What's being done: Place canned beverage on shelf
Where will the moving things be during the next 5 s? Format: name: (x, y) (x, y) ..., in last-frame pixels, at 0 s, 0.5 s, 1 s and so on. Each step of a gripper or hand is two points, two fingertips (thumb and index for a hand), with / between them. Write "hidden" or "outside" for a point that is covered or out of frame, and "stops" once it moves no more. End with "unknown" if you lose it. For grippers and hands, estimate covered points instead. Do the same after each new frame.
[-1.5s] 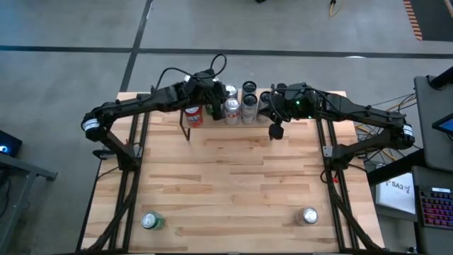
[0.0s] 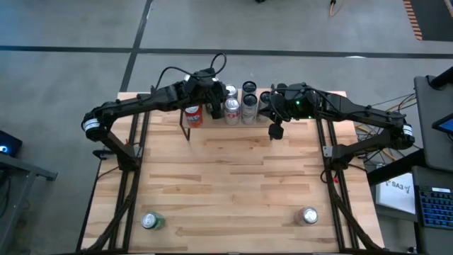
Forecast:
robot's left gripper: (229, 91)/(229, 91) (230, 92)/(230, 92) (230, 92)/(230, 92) (226, 97)/(226, 97) (216, 124)/(216, 124) (210, 129)/(210, 129) (213, 151)/(213, 151) (211, 164)/(211, 164) (211, 164)/(211, 164) stops
robot's right gripper: (258, 113)/(258, 113) (258, 113)/(258, 113) (258, 113)/(258, 113) (256, 118)/(256, 118) (254, 143)/(254, 143) (255, 175)/(255, 175) (294, 196)/(294, 196) (318, 215)/(318, 215) (316, 216)/(316, 216) (308, 217)/(317, 212) (303, 223)/(319, 213)

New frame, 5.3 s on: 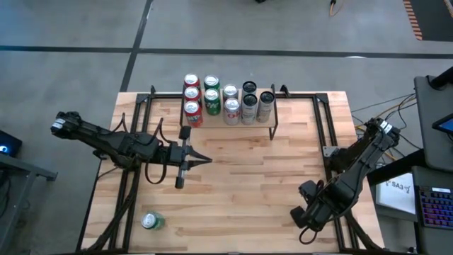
silver Diet Coke can: hidden hidden hidden hidden hidden (258, 183) (246, 165) (242, 165) (237, 165) (235, 164) (229, 162)
robot's left gripper: (212, 161)/(212, 161) (211, 161)/(211, 161) (211, 161)/(211, 161) (211, 161)/(211, 161) (212, 160)/(212, 160) (217, 162)/(217, 162) (228, 164)/(227, 172) (234, 154)/(234, 172) (239, 157)/(239, 176) (239, 156)/(239, 171) (238, 154)/(239, 169)
robot's right gripper: (303, 221)/(319, 212) (302, 219)/(320, 212) (300, 221)/(317, 214) (299, 221)/(313, 216) (292, 219)/(303, 214) (259, 192)/(264, 178) (246, 173)/(248, 158) (245, 173)/(247, 158) (239, 174)/(241, 159) (237, 174)/(239, 157) (241, 170)/(243, 147)

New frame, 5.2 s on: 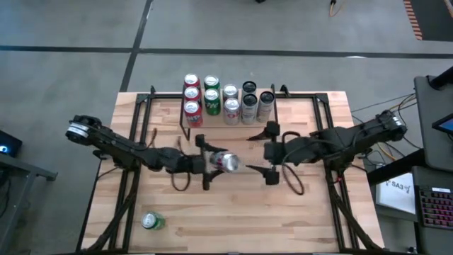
silver Diet Coke can: (224, 161) (216, 155) (218, 150) (220, 147) (229, 137) (244, 114) (243, 69) (255, 55) (256, 62) (257, 69) (258, 74)
robot's left gripper: (229, 151)/(230, 168) (219, 145)/(222, 163) (220, 138)/(225, 155) (220, 137)/(225, 154) (218, 132)/(226, 154) (212, 126)/(221, 149) (201, 107)/(212, 129) (196, 91)/(210, 110) (192, 85)/(206, 103) (188, 81)/(203, 99) (188, 81)/(203, 99)
robot's right gripper: (246, 166)/(247, 142) (232, 162)/(236, 138) (218, 163)/(221, 138) (213, 156)/(215, 138) (225, 152)/(225, 133) (237, 123)/(238, 103) (235, 74)/(238, 59) (248, 57)/(251, 44) (252, 62)/(253, 52) (253, 71)/(252, 62) (252, 75)/(252, 66)

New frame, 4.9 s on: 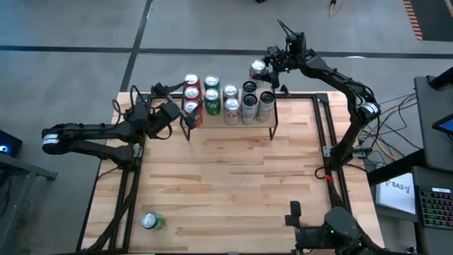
silver Diet Coke can: (258, 74) (258, 76) (258, 78) (258, 82) stops
robot's right gripper: (252, 75)/(251, 65) (253, 79)/(253, 69) (253, 79)/(253, 69) (252, 85)/(252, 76) (252, 86)/(252, 75) (252, 83)/(252, 73) (252, 78)/(252, 68) (255, 62)/(257, 53) (260, 58)/(265, 56) (257, 65)/(257, 65) (262, 71)/(262, 71)

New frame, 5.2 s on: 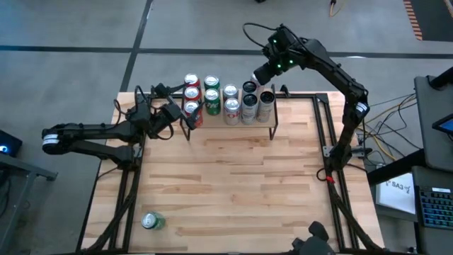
silver Diet Coke can: (258, 84) (257, 84) (255, 85) (255, 85) (255, 85) (255, 85) (254, 85) (251, 87) (250, 87) (245, 88) (244, 88)
robot's left gripper: (190, 83)/(204, 101) (190, 83)/(204, 101) (190, 83)/(204, 101) (190, 83)/(204, 101) (190, 84)/(204, 101) (193, 87)/(200, 96) (196, 89)/(196, 90) stops
robot's right gripper: (261, 73)/(261, 73) (261, 75)/(261, 75) (258, 76)/(258, 76) (257, 73)/(257, 73) (270, 67)/(270, 67) (270, 69)/(270, 69) (262, 75)/(262, 75) (254, 76)/(254, 76) (259, 76)/(259, 76) (253, 79)/(253, 79) (251, 78)/(251, 78)

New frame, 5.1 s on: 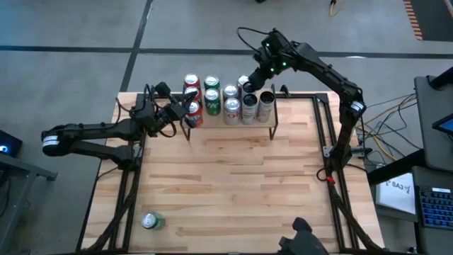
human hand: outside outside outside outside outside outside outside outside outside (7, 187)/(31, 177) (39, 113)/(57, 107)
robot's left gripper: (197, 91)/(197, 91) (197, 91)/(197, 91) (197, 91)/(197, 91) (197, 92)/(197, 92) (208, 100)/(208, 100) (226, 85)/(226, 85) (235, 74)/(235, 74) (235, 74)/(235, 74) (228, 75)/(228, 75) (209, 77)/(209, 77) (196, 84)/(196, 84)
robot's right gripper: (251, 78)/(251, 78) (249, 65)/(249, 65) (244, 67)/(244, 67) (246, 69)/(246, 69) (254, 72)/(254, 72) (260, 69)/(260, 69) (259, 69)/(259, 69) (253, 65)/(253, 65) (258, 69)/(258, 69) (258, 65)/(258, 65) (254, 70)/(254, 70)

